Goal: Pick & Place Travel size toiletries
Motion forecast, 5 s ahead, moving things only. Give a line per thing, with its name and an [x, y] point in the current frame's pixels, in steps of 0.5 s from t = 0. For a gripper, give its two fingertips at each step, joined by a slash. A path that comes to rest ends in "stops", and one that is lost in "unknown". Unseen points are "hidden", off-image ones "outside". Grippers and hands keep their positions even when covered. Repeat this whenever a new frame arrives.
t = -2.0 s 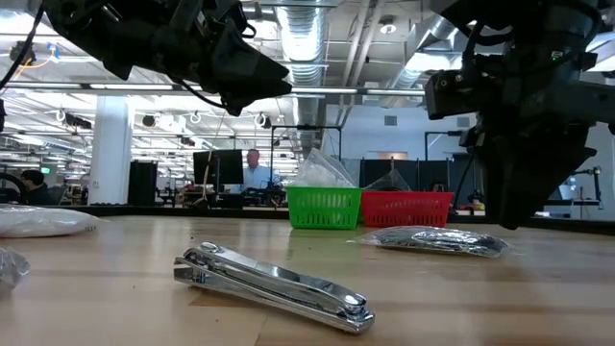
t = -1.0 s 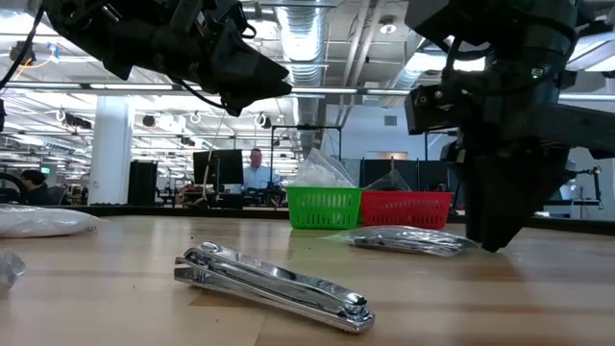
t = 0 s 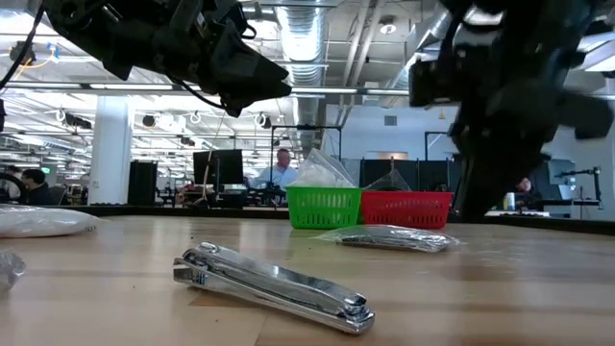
round compact mirror in clear plastic bag: [388, 238] [390, 238] [391, 238] [392, 237] [395, 237] [396, 237] [396, 236] [400, 222] [412, 189] [423, 156] [420, 140]
robot's left gripper: [291, 90]/[288, 78] [287, 138]/[283, 127] [310, 195]/[306, 188] [322, 229]/[324, 229] [333, 238]/[336, 239] [336, 237]/[338, 238] [338, 237]/[339, 237] [339, 235]/[340, 236] [342, 205]/[343, 205] [337, 211]/[337, 210] [337, 211]/[337, 210]
robot's right gripper: [465, 221]/[465, 221] [468, 207]/[468, 207] [472, 210]/[466, 207] [480, 214]/[467, 207] [488, 238]/[474, 225] [468, 260]/[456, 244] [457, 258]/[452, 251] [466, 245]/[466, 245] [476, 233]/[476, 233] [477, 168]/[477, 168] [460, 136]/[460, 136]

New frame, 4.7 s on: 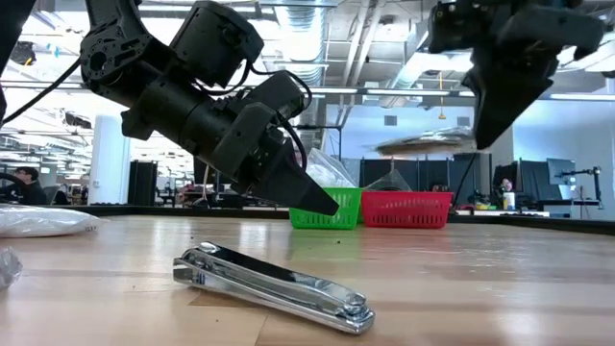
round compact mirror in clear plastic bag: [428, 143] [415, 137] [403, 131] [397, 136] [398, 156] [389, 170] [383, 173] [384, 180] [387, 191] [389, 198] [389, 198]
robot's right gripper: [474, 149]/[474, 149] [446, 130]/[446, 130] [431, 130]/[431, 130] [423, 140]/[423, 140] [425, 152]/[425, 152] [411, 168]/[411, 168] [402, 171]/[402, 171] [405, 171]/[405, 172] [403, 169]/[408, 174] [406, 165]/[411, 174] [407, 149]/[410, 163]

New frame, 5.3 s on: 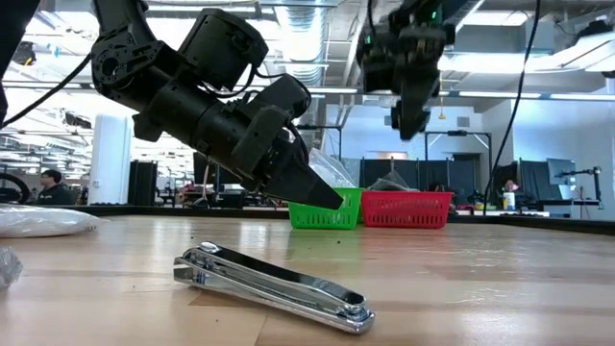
round compact mirror in clear plastic bag: hidden hidden hidden hidden hidden hidden hidden hidden hidden [598, 123] [552, 107]
robot's left gripper: [341, 204]/[342, 204] [341, 204]/[342, 204] [341, 204]/[342, 204] [343, 202]/[344, 201] [359, 166]/[359, 163] [380, 124]/[380, 119] stops
robot's right gripper: [407, 124]/[405, 141] [433, 88]/[425, 107] [531, 105]/[515, 127] outside outside outside outside outside outside outside [541, 130]/[541, 130]

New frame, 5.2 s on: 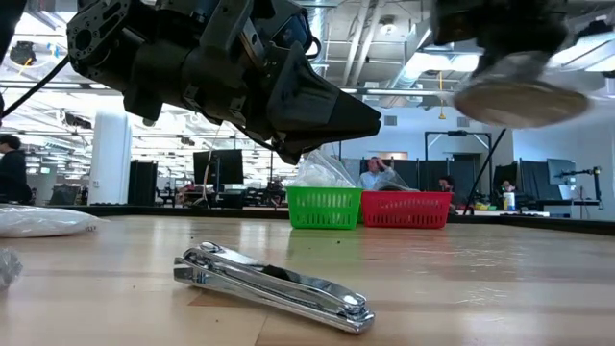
round compact mirror in clear plastic bag: [521, 96] [447, 127] [415, 132] [401, 140] [398, 146] [396, 162] [392, 178] [387, 180] [385, 182] [385, 186] [386, 190]
robot's left gripper: [380, 125]/[380, 121] [380, 128]/[381, 124] [381, 130]/[381, 126] [381, 132]/[382, 128] [381, 133]/[382, 129] [381, 136]/[382, 133] [380, 139]/[381, 135] stops
robot's right gripper: [502, 119]/[502, 119] [444, 118]/[444, 118] [409, 121]/[409, 121] [403, 129]/[403, 129] [401, 132]/[401, 132] [401, 154]/[401, 154] [393, 163]/[393, 163] [390, 164]/[390, 164] [386, 167]/[386, 167] [381, 178]/[381, 178] [381, 180]/[381, 180]

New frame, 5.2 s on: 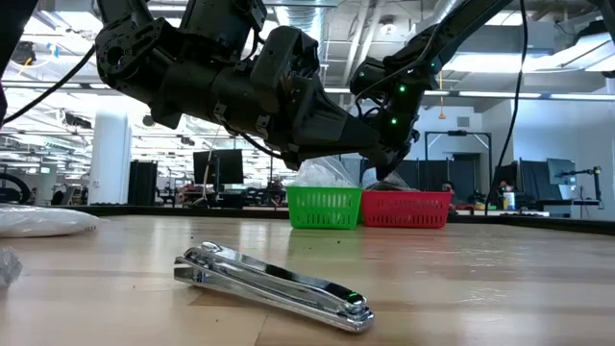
chrome nail clipper: [274, 287] [274, 287] [274, 287] [274, 287] [274, 287] [274, 287] [274, 287] [274, 287] [276, 277] [289, 234] [331, 79]
robot's left gripper: [378, 142]/[379, 139] [378, 143]/[379, 139] [378, 137]/[378, 132] [343, 137]/[338, 131] [268, 167]/[255, 164] [241, 192]/[184, 186] [249, 222]/[196, 224] [261, 277]/[210, 295] [240, 293]/[226, 299] [263, 225]/[254, 227] [308, 78]/[305, 74]
robot's right gripper: [379, 181]/[383, 179] [369, 173]/[377, 167] [361, 150]/[369, 147] [368, 114]/[374, 115] [380, 93]/[385, 99] [399, 62]/[403, 72] [406, 45]/[409, 58] [405, 45]/[408, 57] [405, 45]/[408, 57] [404, 44]/[407, 56] [399, 39]/[402, 52]

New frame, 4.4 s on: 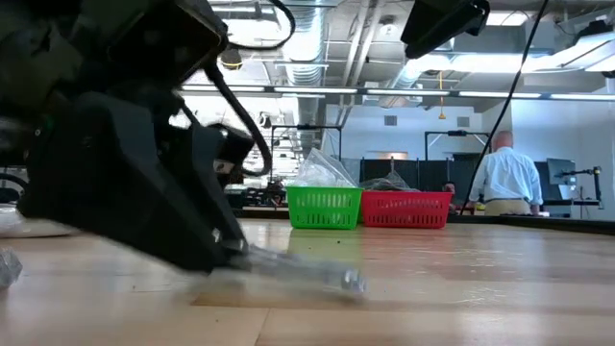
chrome nail clipper: [279, 267] [332, 99] [325, 1] [336, 21] [342, 31] [344, 22] [347, 12] [347, 8] [345, 12] [341, 33] [336, 66]
robot's left gripper: [246, 261]/[234, 265] [302, 112]/[298, 109] [316, 6]/outside [318, 32]/[317, 27] [326, 41]/[326, 36] [334, 15]/[334, 9] [337, 12]/[337, 7] [337, 11]/[338, 4] [340, 2]/outside outside outside
robot's right gripper: [405, 45]/[408, 57] [402, 42]/[405, 55] [375, 12]/[377, 28] [370, 3]/[371, 20] outside/[369, 17] [363, 4]/[365, 21] [360, 9]/[362, 18] [362, 9]/[362, 14] [363, 12]/[363, 17] [362, 22]/[363, 26] [346, 64]/[347, 66]

